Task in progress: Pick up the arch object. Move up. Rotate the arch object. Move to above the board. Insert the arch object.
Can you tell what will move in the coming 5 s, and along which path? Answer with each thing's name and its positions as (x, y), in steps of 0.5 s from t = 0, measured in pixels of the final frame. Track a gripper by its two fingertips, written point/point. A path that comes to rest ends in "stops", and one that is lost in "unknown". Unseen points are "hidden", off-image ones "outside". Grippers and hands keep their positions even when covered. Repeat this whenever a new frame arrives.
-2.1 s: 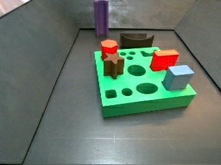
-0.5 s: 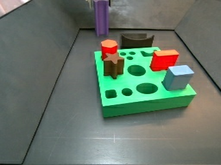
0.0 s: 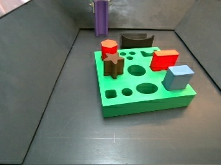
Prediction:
purple arch block: (102, 18) (102, 17) (102, 14) (102, 12) (102, 10) (100, 8) (98, 9) stops
gripper: (107, 11)/(96, 12) (106, 10)/(98, 11) (106, 10)/(98, 10) (106, 2)/(98, 3) outside outside outside outside outside outside outside

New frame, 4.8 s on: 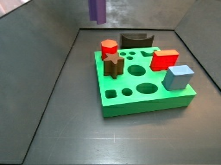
purple arch block: (97, 9) (98, 10) (97, 10) (96, 10) (96, 10) (97, 10) (96, 9) (96, 10) (96, 17) (96, 26) (97, 29)
gripper: outside outside outside outside outside outside outside outside (92, 7)/(102, 8) (93, 23)/(103, 23) (93, 24)/(103, 25)

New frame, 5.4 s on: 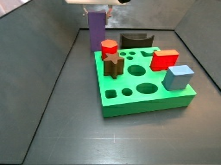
gripper: (93, 24)/(103, 25) (87, 17)/(110, 17) (85, 2)/(109, 1) (85, 4)/(108, 1) (87, 5)/(105, 1) (90, 6)/(102, 0) (95, 6)/outside (99, 6)/outside (103, 5)/(91, 0) (106, 5)/(88, 1) (108, 4)/(86, 2)

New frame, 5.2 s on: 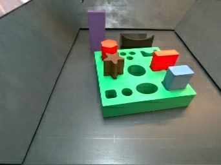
purple arch block: (97, 31) (97, 31) (97, 31) (95, 22) (94, 13) (93, 6) (92, 1) (94, 4) (96, 8) (105, 9) (113, 9)
gripper: (109, 3)/(85, 2) (108, 9)/(85, 8) (108, 24)/(86, 23) (101, 16)/(91, 16) outside outside outside outside outside outside outside

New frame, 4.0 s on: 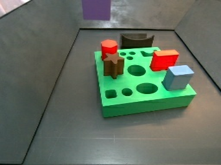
purple arch block: (96, 8) (105, 9) (113, 9) (122, 9) (133, 10) (141, 11) (149, 12) (157, 17) (163, 23) (163, 26) (160, 28)
gripper: outside outside outside outside outside outside outside (167, 1)/(154, 2) (172, 14)/(160, 16) (171, 17)/(159, 18) (166, 18)/(155, 19)

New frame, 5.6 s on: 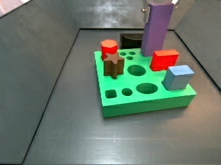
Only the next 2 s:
purple arch block: (156, 29) (156, 29) (158, 29) (153, 32) (151, 40)
gripper: (164, 21)/(152, 22) (164, 21)/(152, 22) (164, 21)/(153, 22) (159, 22)/(147, 23) (157, 33)/(146, 34)

